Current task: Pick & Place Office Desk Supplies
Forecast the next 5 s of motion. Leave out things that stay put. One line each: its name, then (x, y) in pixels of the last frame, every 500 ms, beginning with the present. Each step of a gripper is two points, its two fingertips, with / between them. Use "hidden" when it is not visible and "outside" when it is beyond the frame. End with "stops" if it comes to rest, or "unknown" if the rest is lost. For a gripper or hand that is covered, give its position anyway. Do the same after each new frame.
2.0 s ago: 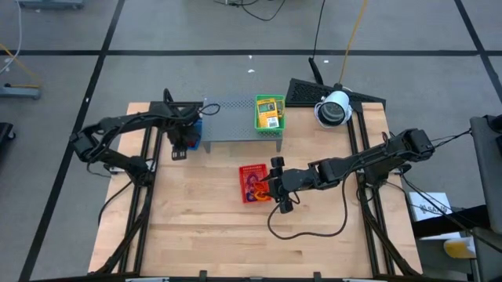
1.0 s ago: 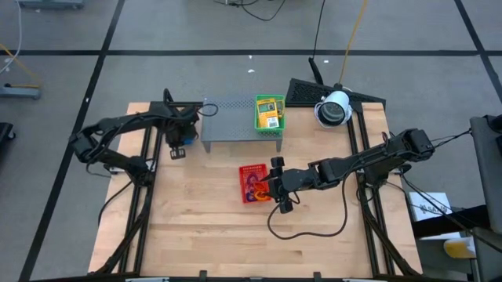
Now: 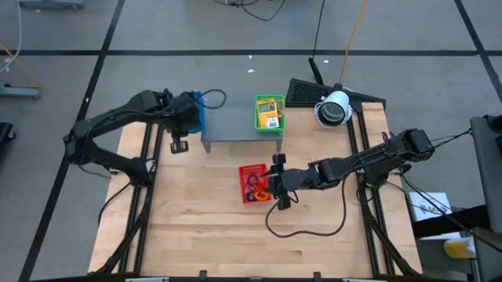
blue basket with rubber bands: (188, 112) (201, 118) (208, 119) (211, 119) stops
robot's left gripper: (186, 132)/(186, 132) (198, 136)/(198, 136) (205, 138)/(205, 138) (208, 136)/(208, 137) (208, 135)/(209, 138) (208, 133)/(208, 139) (212, 122)/(213, 131) (226, 126)/(226, 136) (219, 129)/(219, 138) (219, 128)/(219, 137) (216, 131)/(216, 141)
robot's right gripper: (262, 188)/(261, 176) (262, 185)/(262, 174) (262, 185)/(262, 174) (262, 185)/(262, 174) (262, 185)/(262, 174) (262, 186)/(262, 174) (261, 178)/(261, 167) (269, 157)/(270, 146) (274, 143)/(275, 132) (273, 140)/(274, 129) (268, 185)/(264, 174)

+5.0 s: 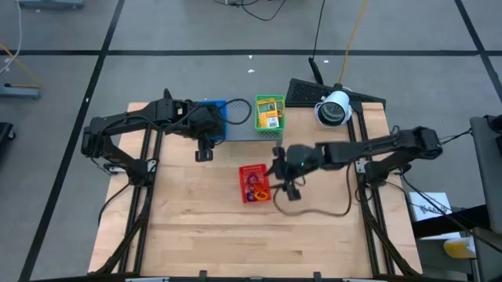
red basket with colorful rings: (255, 183) (255, 183) (255, 183) (255, 182) (255, 182) (255, 182) (255, 181) (256, 181) (257, 180) (260, 165) (250, 122)
robot's left gripper: (216, 131)/(216, 141) (209, 137)/(210, 146) (209, 137)/(210, 147) (209, 137)/(210, 147) (208, 138)/(208, 147) (208, 138)/(208, 147) (207, 138)/(208, 147) (207, 138)/(208, 147) (206, 138)/(207, 147) (206, 136)/(207, 146) (202, 136)/(203, 146)
robot's right gripper: (268, 185)/(264, 174) (259, 202)/(257, 192) (259, 212)/(256, 202) (257, 210)/(255, 200) (258, 206)/(256, 196) (258, 205)/(257, 195) (258, 206)/(257, 198) (259, 205)/(257, 198) (257, 199)/(257, 199) (259, 188)/(259, 188) (245, 148)/(245, 148)

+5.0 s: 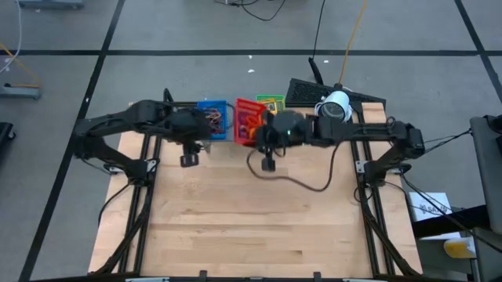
red basket with colorful rings: (250, 122) (245, 120) (243, 114) (241, 109) (237, 108) (240, 109) (243, 110) (242, 114) (242, 116) (244, 114) (246, 112)
robot's left gripper: (202, 136)/(203, 146) (190, 147)/(189, 157) (197, 146)/(197, 156) stops
robot's right gripper: (245, 148)/(245, 148) (240, 139)/(240, 139) (238, 126)/(238, 126) (236, 128)/(236, 128) (233, 127)/(233, 127) (234, 126)/(234, 126) (236, 127)/(236, 127) (236, 132)/(236, 132) (236, 132)/(236, 132) (237, 134)/(237, 134) (242, 130)/(242, 130)

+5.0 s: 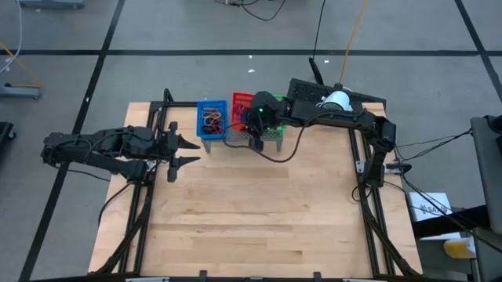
robot's right gripper: (242, 130)/(242, 130) (242, 131)/(242, 131) (242, 133)/(242, 133) (237, 133)/(237, 133) (237, 133)/(237, 132) (236, 135)/(236, 135) (236, 136)/(236, 134) (237, 137)/(238, 127) (238, 134)/(238, 125) (238, 130)/(239, 121) (234, 131)/(234, 122)

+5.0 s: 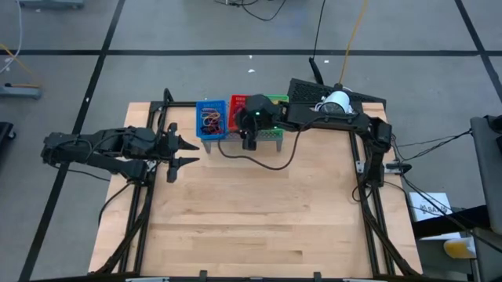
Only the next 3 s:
robot's left gripper: (199, 149)/(200, 159) (202, 148)/(202, 158) (185, 150)/(185, 159) (193, 164)/(192, 172) (195, 169)/(194, 177) stops
robot's right gripper: (234, 131)/(234, 122) (242, 161)/(241, 150) (286, 168)/(286, 160) (298, 173)/(298, 165) (300, 175)/(299, 168) (300, 179)/(300, 173) (300, 179)/(300, 172)

